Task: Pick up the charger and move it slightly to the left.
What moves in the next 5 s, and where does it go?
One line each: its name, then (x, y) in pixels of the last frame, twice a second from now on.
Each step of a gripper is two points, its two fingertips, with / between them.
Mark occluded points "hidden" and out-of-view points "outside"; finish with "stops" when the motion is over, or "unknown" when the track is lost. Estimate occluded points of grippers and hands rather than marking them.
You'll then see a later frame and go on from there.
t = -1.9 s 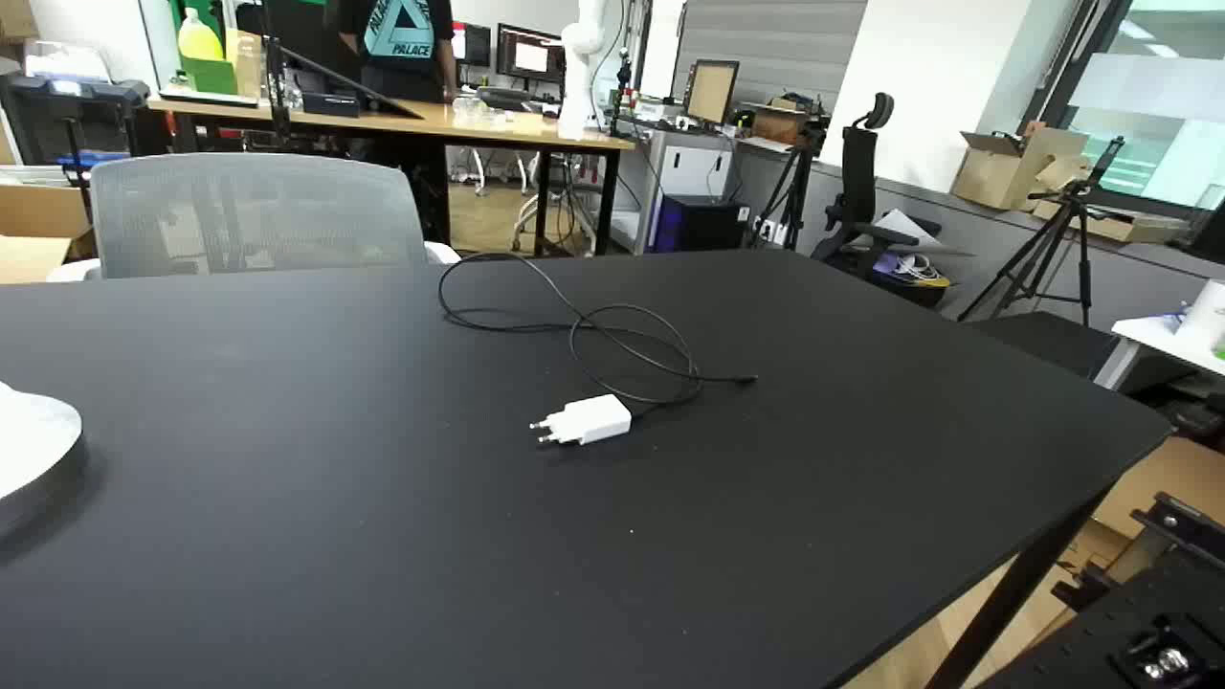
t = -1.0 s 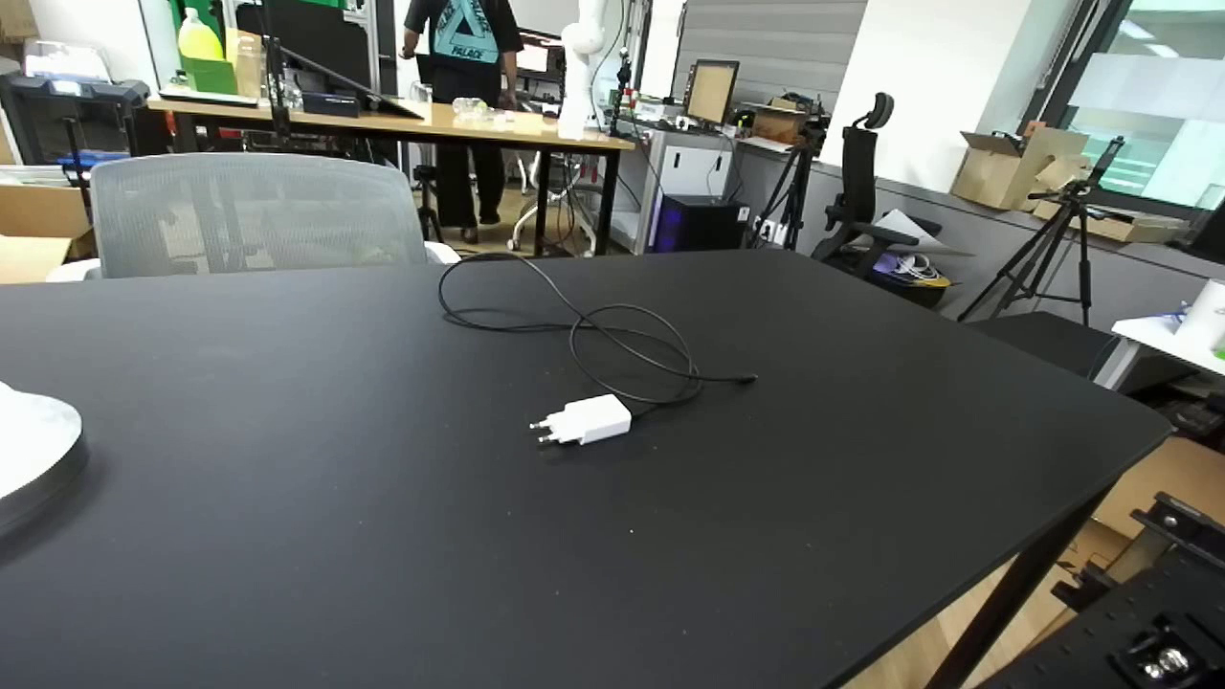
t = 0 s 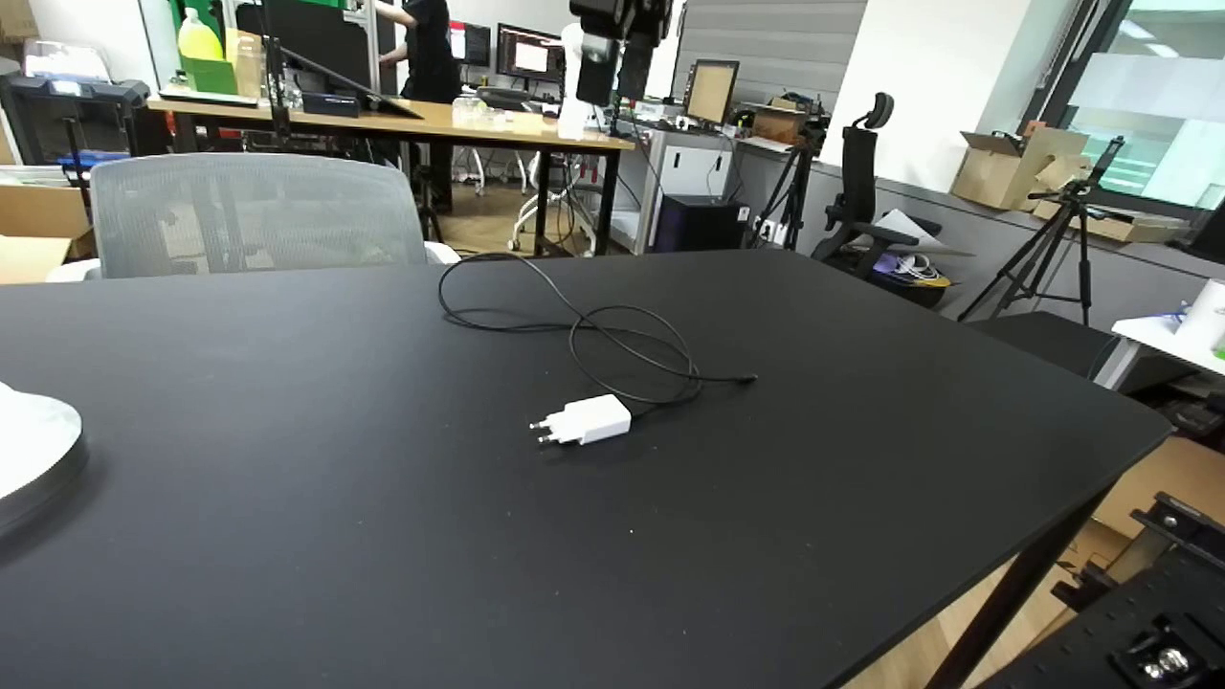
white charger with black cable: (584, 421) (584, 421) (584, 421) (584, 421) (584, 421) (584, 421) (584, 421) (584, 421) (584, 421) (584, 421) (546, 390)
gripper: (626, 95)/(594, 101) (608, 124)/(603, 137) (640, 255)/(695, 279) (672, 306)/(741, 331) (622, 261)/(675, 306) (561, 347)/(608, 400) (562, 352)/(609, 405) (590, 367)/(640, 417) (599, 378)/(651, 429) (584, 393)/(631, 441) (572, 419)/(594, 445)

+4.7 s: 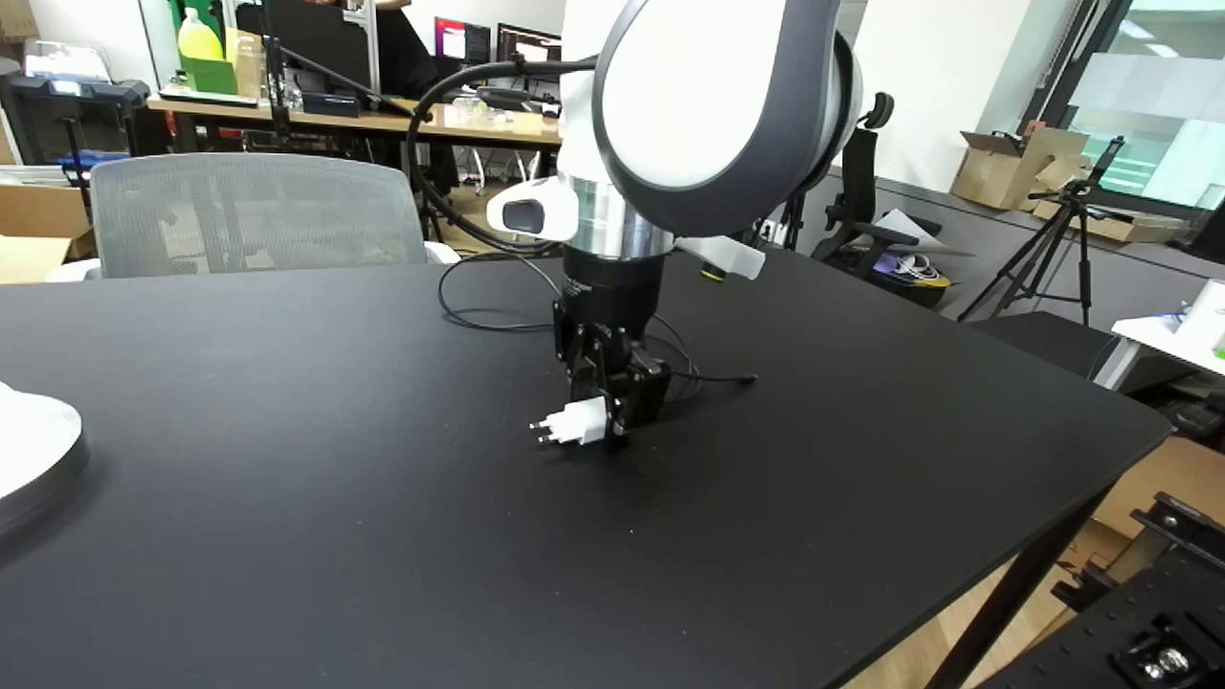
white charger with black cable: (584, 421) (512, 362) (440, 303) (452, 258) (519, 221) (586, 185) (626, 272) (634, 359) (672, 393) (694, 386) (687, 404)
gripper: (580, 409)/(614, 445) (560, 412)/(581, 438) (473, 333)/(493, 358) (434, 215)/(446, 235) (504, 151)/(502, 164) (572, 154)/(567, 173) (611, 273)/(616, 294) (626, 359)/(649, 381) (659, 395)/(686, 416) (686, 377)/(705, 399) (680, 390)/(697, 414)

